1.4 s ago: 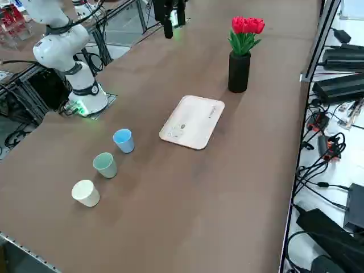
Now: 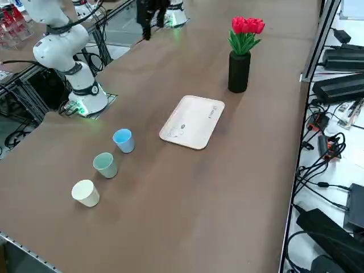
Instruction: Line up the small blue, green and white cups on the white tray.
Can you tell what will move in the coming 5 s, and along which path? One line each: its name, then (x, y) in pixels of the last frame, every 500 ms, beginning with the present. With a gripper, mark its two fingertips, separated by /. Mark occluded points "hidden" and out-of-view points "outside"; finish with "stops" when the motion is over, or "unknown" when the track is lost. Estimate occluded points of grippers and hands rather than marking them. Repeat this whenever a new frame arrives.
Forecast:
small blue cup: (124, 140) (124, 140) (124, 140) (124, 140) (124, 141) (124, 141) (124, 141) (132, 135) (140, 128) (148, 122) (169, 112)
gripper: (146, 39)/(160, 28) (140, 73)/(154, 60) (135, 110)/(148, 98) (123, 124)/(137, 111) (123, 132)/(136, 119) (122, 137)/(134, 124) (126, 138)/(133, 130) (128, 136)/(129, 135) (131, 136)/(132, 135) (152, 118)/(152, 117) (190, 101)/(190, 101)

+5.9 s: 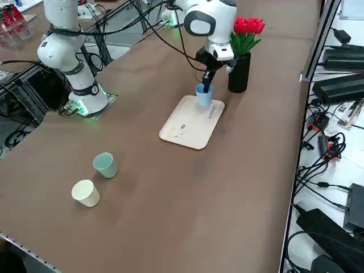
gripper: (207, 91)/(207, 91) (205, 93)/(206, 92) (203, 94)/(203, 93) (201, 96)/(206, 88) (202, 85)/(209, 75) (188, 65)/(200, 55) (152, 94)/(174, 85) (120, 126)/(147, 125) (109, 142)/(133, 148) (106, 155)/(126, 162) (100, 160)/(120, 166)

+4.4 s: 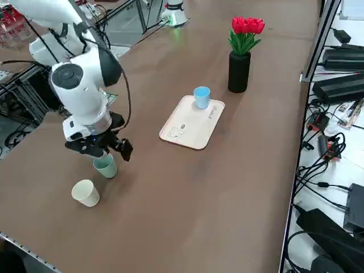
small green cup: (105, 165) (105, 165) (105, 165) (104, 164) (117, 154) (145, 134) (173, 114) (189, 108) (190, 109) stops
gripper: (107, 153)/(128, 159) (100, 159)/(120, 165) (101, 163)/(119, 169) (109, 167)/(114, 169) (110, 163)/(111, 163) (140, 140)/(140, 140) (183, 114)/(184, 114) (198, 109)/(199, 109) (200, 108)/(201, 109) (200, 110)/(200, 110) (199, 111)/(201, 112)

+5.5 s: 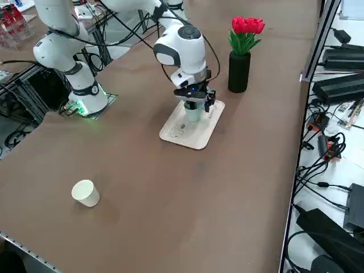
small white cup: (86, 193) (86, 193) (86, 193) (86, 193) (86, 193) (86, 193) (86, 193) (86, 193) (85, 193) (84, 193) (94, 179)
gripper: (194, 110)/(207, 112) (196, 98)/(216, 100) (179, 100)/(200, 106) (135, 134)/(158, 143) (100, 167)/(123, 176) (83, 178)/(107, 182) (74, 184)/(98, 186) (74, 189)/(96, 191) (81, 190)/(97, 191) (89, 191)/(95, 191) (95, 190)/(95, 190)

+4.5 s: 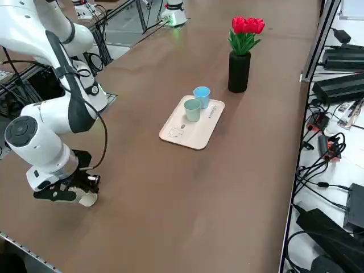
small white cup: (84, 193) (94, 179) (105, 166) (134, 146) (164, 126) (180, 118) (181, 121) (182, 124) stops
gripper: (89, 191)/(95, 191) (95, 190)/(95, 190) (112, 164)/(113, 164) (152, 135)/(153, 135) (184, 115)/(185, 115) (191, 117)/(192, 117) (191, 121)/(191, 121) (191, 124)/(191, 124) (190, 126)/(191, 126) (187, 126)/(194, 127) (183, 117)/(203, 121)

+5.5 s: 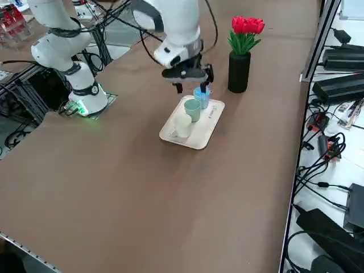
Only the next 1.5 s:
gripper: (180, 92)/(204, 92) (175, 81)/(198, 71) (178, 63)/(192, 48) (175, 46)/(184, 32)

